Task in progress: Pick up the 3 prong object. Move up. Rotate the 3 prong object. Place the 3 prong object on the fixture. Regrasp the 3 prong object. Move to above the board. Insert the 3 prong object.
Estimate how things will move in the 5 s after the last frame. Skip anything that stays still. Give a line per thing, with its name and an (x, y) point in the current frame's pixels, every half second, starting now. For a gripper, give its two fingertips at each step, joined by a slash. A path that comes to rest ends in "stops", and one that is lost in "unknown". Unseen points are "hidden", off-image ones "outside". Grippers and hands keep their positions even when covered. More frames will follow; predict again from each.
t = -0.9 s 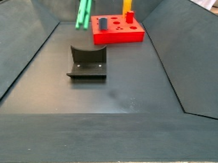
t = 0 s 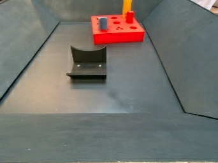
green three-prong peg: hidden hidden hidden hidden hidden hidden (116, 4) (113, 9) (113, 11) (118, 12) (122, 13)
gripper: outside outside outside outside outside outside outside outside outside outside/(119, 2) (121, 0)/(126, 2)

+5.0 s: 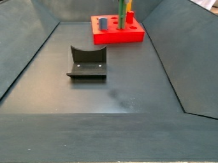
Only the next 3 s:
green three-prong peg: (122, 13) (121, 14) (119, 14) (120, 14) (120, 16) (119, 18) (119, 20)
gripper: (121, 0)/(126, 2) (119, 1)/(125, 3) (117, 0)/(122, 2) (118, 0)/(124, 3) (118, 1)/(124, 3) (118, 11)/(123, 14) (117, 13)/(122, 15)

